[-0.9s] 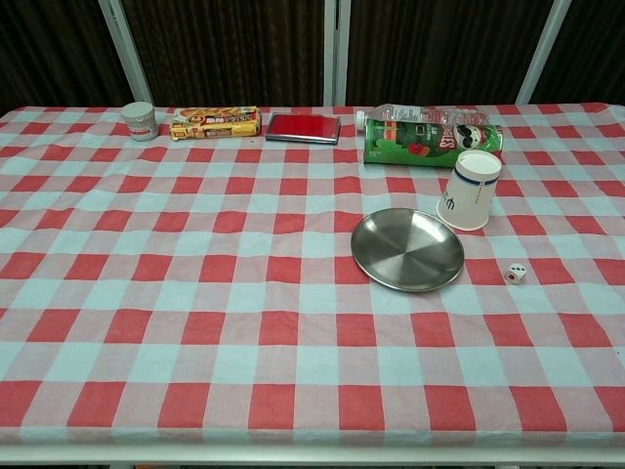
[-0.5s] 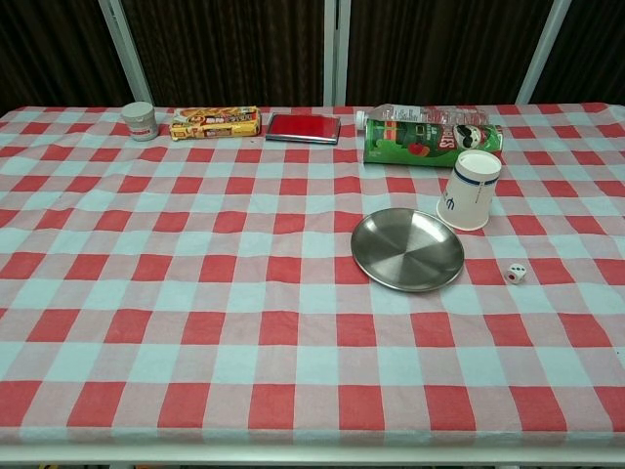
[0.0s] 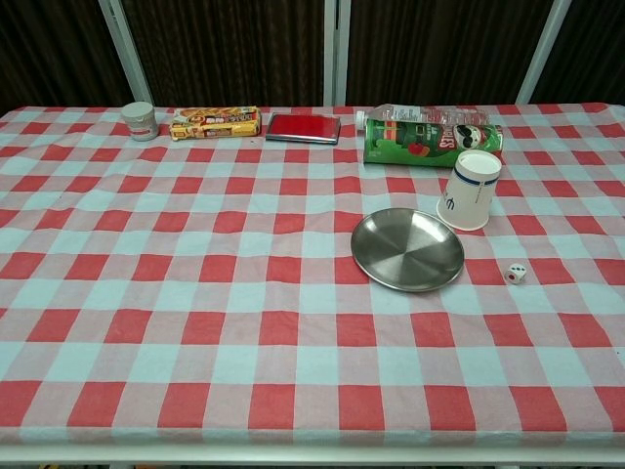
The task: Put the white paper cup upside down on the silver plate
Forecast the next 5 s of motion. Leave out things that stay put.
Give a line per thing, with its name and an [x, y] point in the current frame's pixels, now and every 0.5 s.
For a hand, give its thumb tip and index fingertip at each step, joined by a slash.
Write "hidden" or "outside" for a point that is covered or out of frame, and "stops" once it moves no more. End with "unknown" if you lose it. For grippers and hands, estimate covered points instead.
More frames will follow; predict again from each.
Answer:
white die: [516, 274] [516, 274] [512, 274] [441, 248] [404, 245] [399, 247] [399, 247] [377, 267] [358, 283] hidden hidden
silver plate: [407, 249] [407, 249] [407, 249] [407, 249] [407, 249] [407, 249] [407, 249] [386, 268] [369, 282] [368, 283] [369, 278]
white paper cup: [469, 191] [469, 191] [469, 191] [469, 191] [469, 191] [469, 191] [469, 191] [447, 190] [432, 189] [389, 227] [362, 249]
five-fingered robot hand: outside [546, 268]/[518, 245] [517, 279]/[505, 267] [447, 253]/[434, 241] [440, 233]/[401, 159] [516, 191]/[500, 104] [497, 200]/[487, 135] [462, 202]/[450, 145] [443, 201]/[431, 145] [402, 239]/[381, 184] [374, 260]/[351, 207]

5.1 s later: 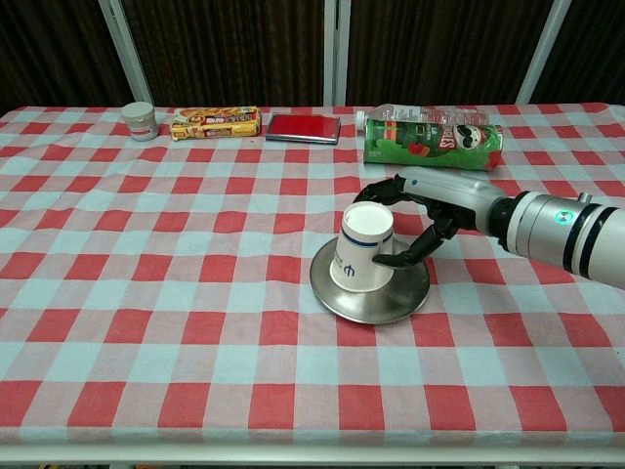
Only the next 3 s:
silver plate: [369, 277] [373, 266] stops
white paper cup: [363, 248] [368, 244] [373, 236] [378, 236] [382, 225] [418, 185] [443, 191]
five-fingered robot hand: [374, 259]/[353, 206] [380, 255]/[357, 202] [386, 247]/[361, 194] [392, 247]/[366, 195] [396, 238]/[371, 183] [433, 194]/[416, 135] [464, 192]/[445, 130]

